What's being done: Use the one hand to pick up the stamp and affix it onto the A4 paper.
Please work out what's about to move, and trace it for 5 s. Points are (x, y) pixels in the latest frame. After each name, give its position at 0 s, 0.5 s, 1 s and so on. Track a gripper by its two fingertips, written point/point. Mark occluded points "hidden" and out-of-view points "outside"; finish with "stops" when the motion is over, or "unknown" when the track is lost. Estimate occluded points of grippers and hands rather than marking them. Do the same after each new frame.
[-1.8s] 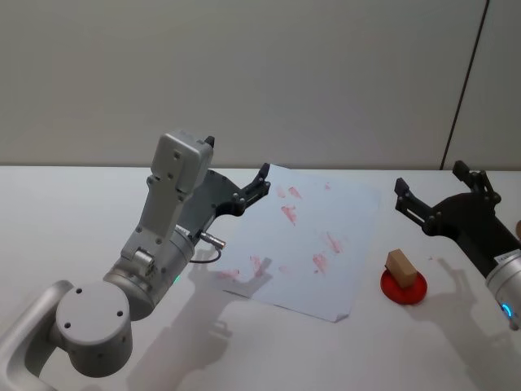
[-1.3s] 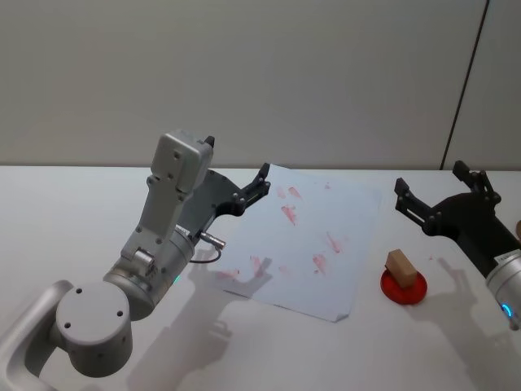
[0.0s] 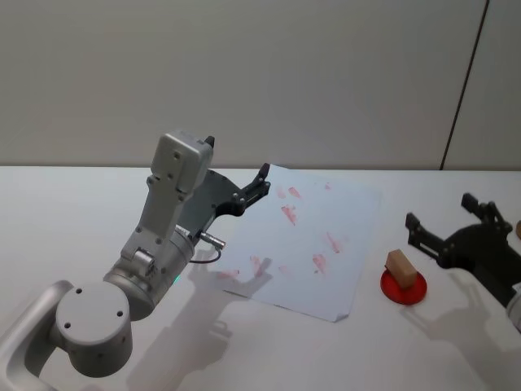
wooden block stamp: (401, 269) (401, 269) (401, 269) (401, 269) (401, 269) (402, 269) (406, 266) (410, 264) (409, 275) (406, 280) (401, 274)
robot's right gripper: (409, 223)/(461, 203) (397, 259)/(446, 237) (387, 274)/(433, 252) (381, 281)/(427, 259) (383, 280)/(417, 264) (393, 276)/(406, 269) (395, 273)/(405, 268) (403, 273)/(414, 268) (409, 288)/(420, 284) (398, 290)/(408, 285) (394, 288)/(404, 283)

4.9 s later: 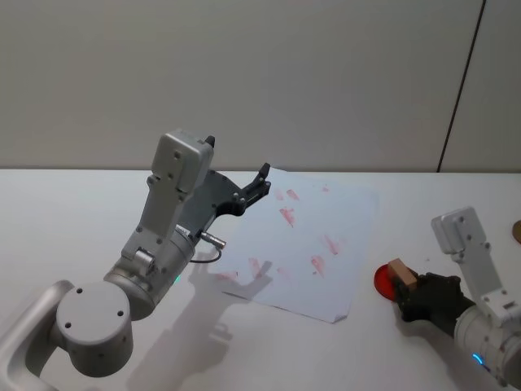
wooden block stamp: (402, 277) (396, 263) (374, 203) (342, 222) (311, 240) (303, 261) (304, 266) (309, 265) (307, 243) (317, 210) (362, 219)
robot's right gripper: (395, 289)/(405, 284) (388, 272)/(398, 267) (367, 213)/(378, 208) (329, 228)/(340, 223) (305, 248)/(314, 242) (298, 269)/(307, 262) (300, 276)/(309, 270) (304, 275)/(313, 269) (299, 251)/(308, 245) (307, 215)/(318, 210) (358, 229)/(369, 224)

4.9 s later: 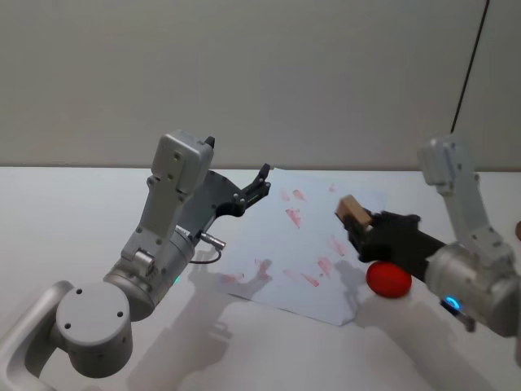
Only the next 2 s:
wooden block stamp: (353, 213) (393, 239) (402, 255) (394, 258) (391, 262)
robot's right gripper: (347, 224)/(357, 219) (387, 248)/(398, 243) (396, 265)/(407, 260) (387, 265)/(397, 260) (382, 263)/(393, 258)

